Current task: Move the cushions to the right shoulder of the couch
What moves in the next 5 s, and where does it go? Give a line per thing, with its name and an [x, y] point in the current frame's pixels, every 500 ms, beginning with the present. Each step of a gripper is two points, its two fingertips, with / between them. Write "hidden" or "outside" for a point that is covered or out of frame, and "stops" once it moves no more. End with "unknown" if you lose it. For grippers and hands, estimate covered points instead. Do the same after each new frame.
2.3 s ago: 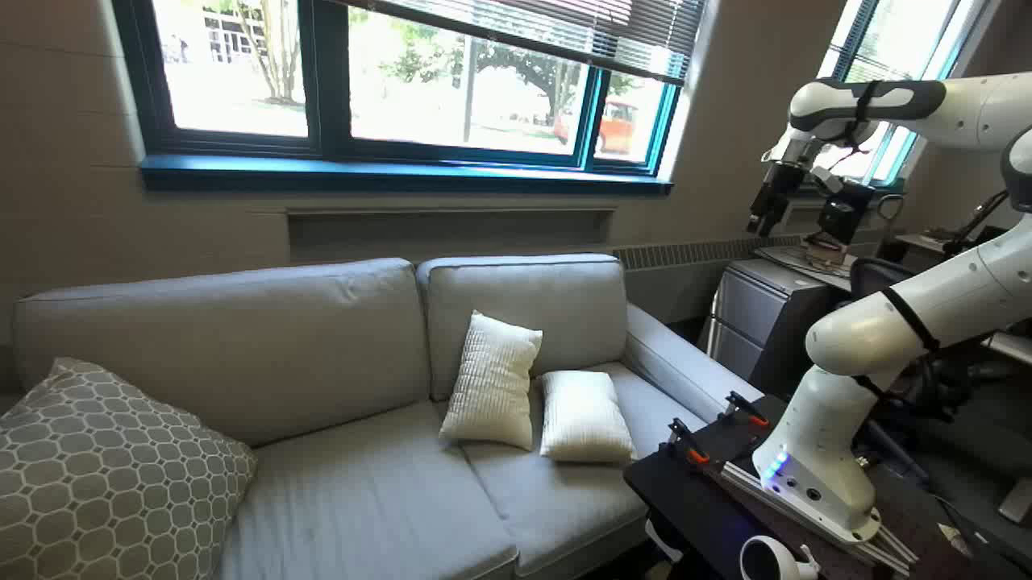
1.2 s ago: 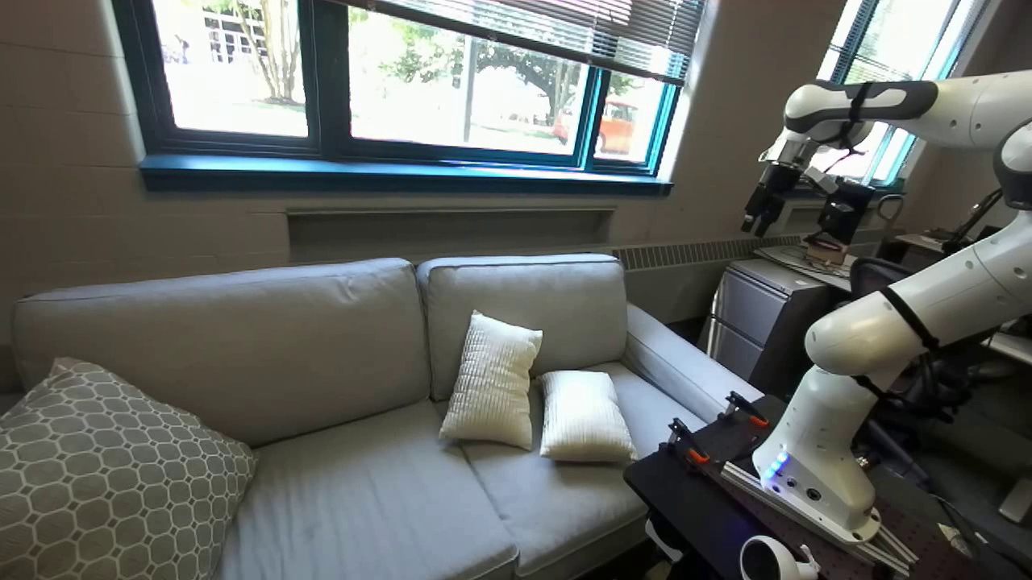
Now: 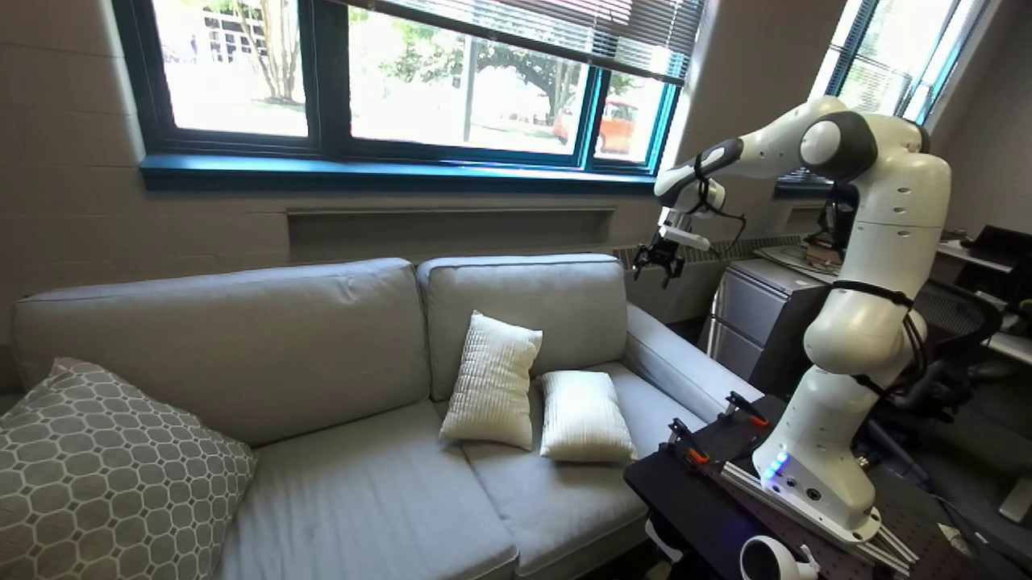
gripper: [663, 288]/[637, 280] [662, 291]/[635, 283] [646, 304]/[620, 296] [614, 336]/[589, 325] [602, 372]/[579, 362] [603, 399]/[580, 390] [605, 408]/[584, 400] [600, 406]/[591, 402] [582, 341]/[582, 341] [578, 320]/[569, 313] [592, 324]/[574, 316]

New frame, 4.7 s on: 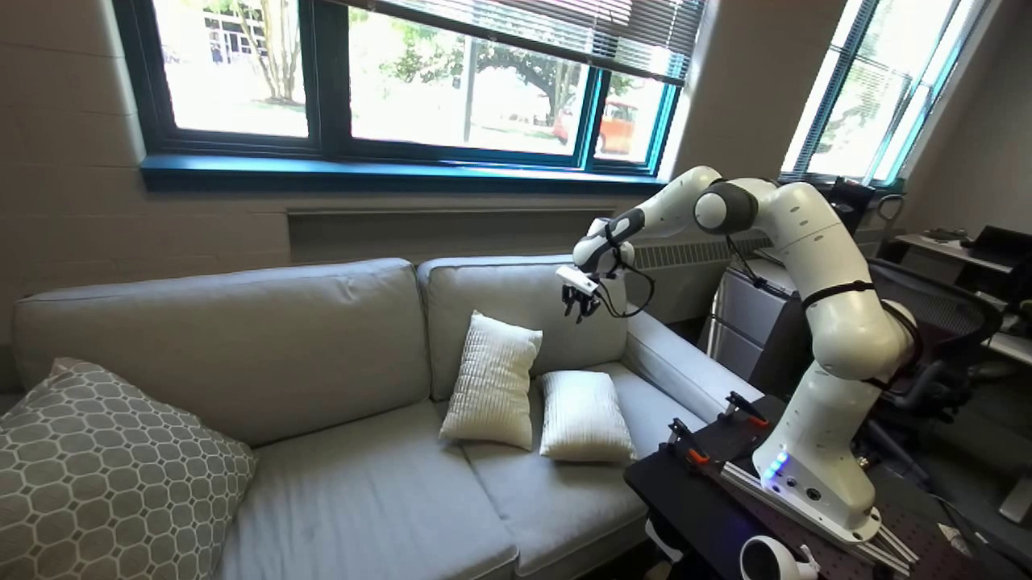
small white ribbed cushion: [584, 417] [584, 417] [584, 417] [584, 417] [585, 417] [587, 419] [589, 421] [592, 421] [597, 418] [615, 412] [641, 403]
gripper: [579, 321]/[568, 314] [588, 326]/[566, 318] [559, 335]/[534, 331] [556, 355]/[530, 356] [560, 369]/[534, 371] [559, 370]/[533, 371] [575, 416]/[549, 421] [587, 427]/[566, 433] [591, 415]/[585, 416] [618, 396]/[616, 396] [667, 385]/[666, 385]

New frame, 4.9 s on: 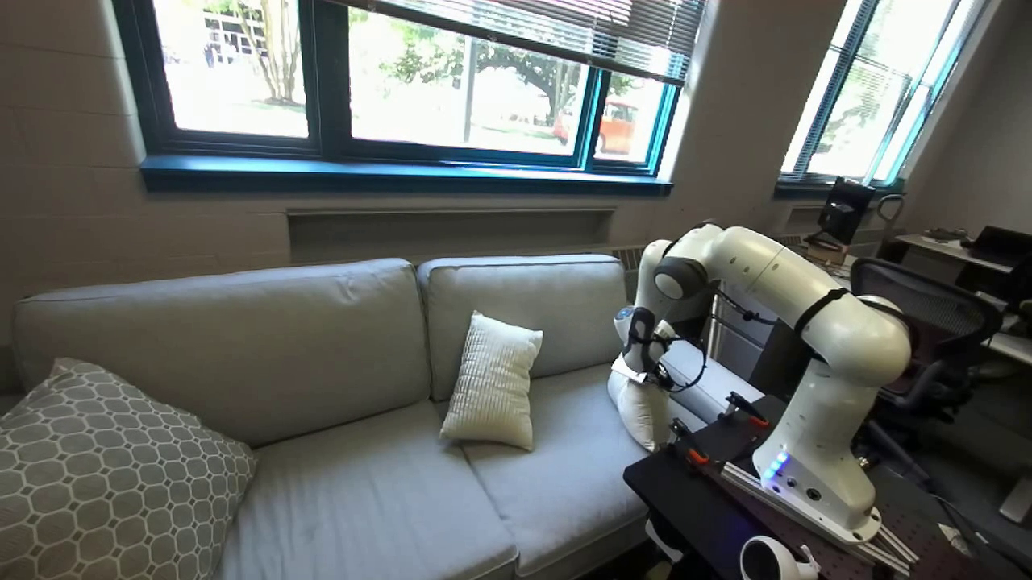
small white ribbed cushion: [640, 404] [643, 394] [639, 378] [651, 383] [668, 400] stops
gripper: [661, 386]/[659, 385] [680, 376]/[678, 375] [662, 340]/[661, 338] [681, 299]/[679, 298] [698, 276]/[698, 275] [683, 347]/[678, 338] [642, 410]/[629, 391] [637, 433]/[622, 417] [619, 430]/[605, 413] [630, 420]/[624, 401] [628, 435]/[633, 417]

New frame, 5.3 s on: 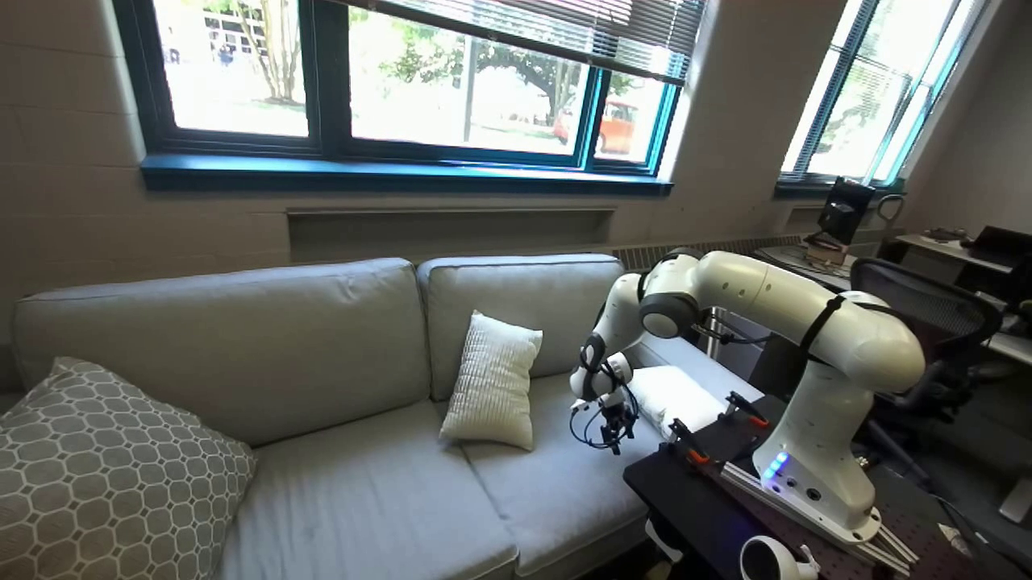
gripper: [618, 450]/[630, 434] [607, 444]/[628, 435] [586, 415]/[609, 410] [575, 408]/[597, 402] [588, 405]/[611, 398] [634, 386]/[658, 377] [665, 393]/[690, 385] [638, 407]/[663, 401] [661, 402]/[685, 393] [682, 407]/[699, 400] [690, 404]/[693, 403]

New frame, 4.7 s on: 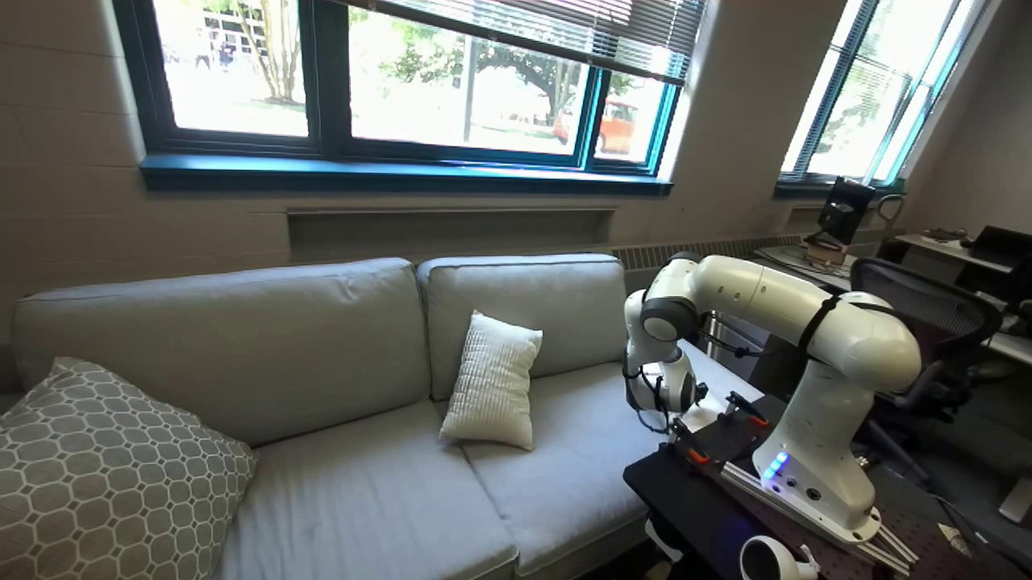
small white ribbed cushion: [682, 404] [682, 403] [675, 394] [654, 379] [629, 375] [618, 374] [619, 375] [638, 377] [659, 376] [683, 370] [689, 367]
gripper: [686, 407]/[695, 403] [692, 399]/[694, 398] [677, 372]/[679, 372] [666, 334]/[668, 334] [615, 342]/[617, 342] [597, 355]/[598, 356] [633, 360]/[635, 360] [669, 366]/[671, 366] [676, 360]/[678, 360] [700, 336]/[701, 336] [695, 348]/[697, 349]

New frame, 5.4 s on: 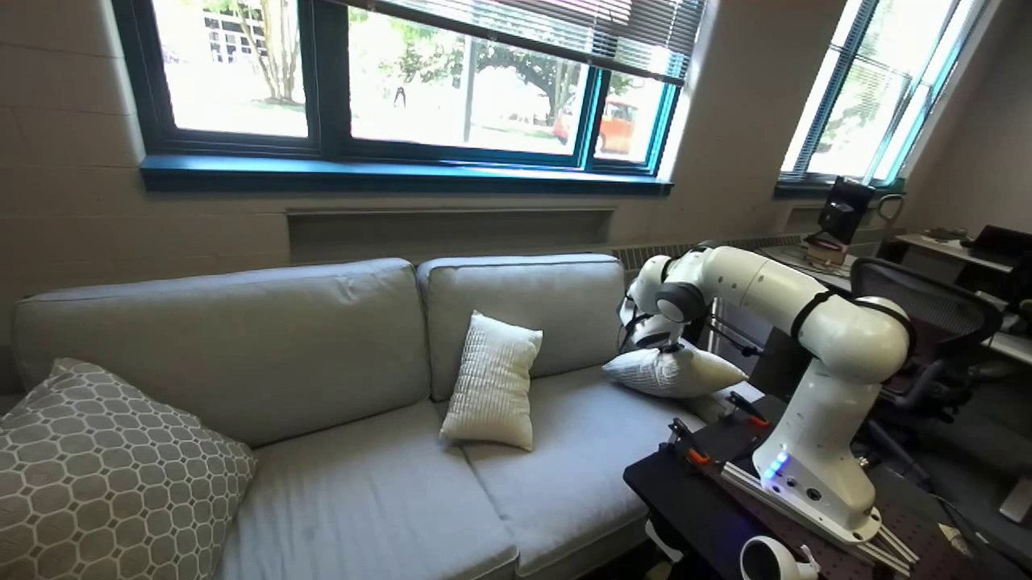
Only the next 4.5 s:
small white ribbed cushion: [672, 369] [659, 365] [645, 361] [637, 363] [632, 367] [649, 381] [655, 378] [667, 372] [672, 372] [678, 372]
gripper: [663, 350]/[664, 350] [645, 338]/[647, 339] [632, 333]/[633, 334] [625, 326]/[626, 327] [639, 339]/[640, 340] [652, 358]/[652, 360] [662, 361]/[663, 362] [687, 357]/[689, 358] [706, 345]/[716, 352] [726, 346]/[746, 359]

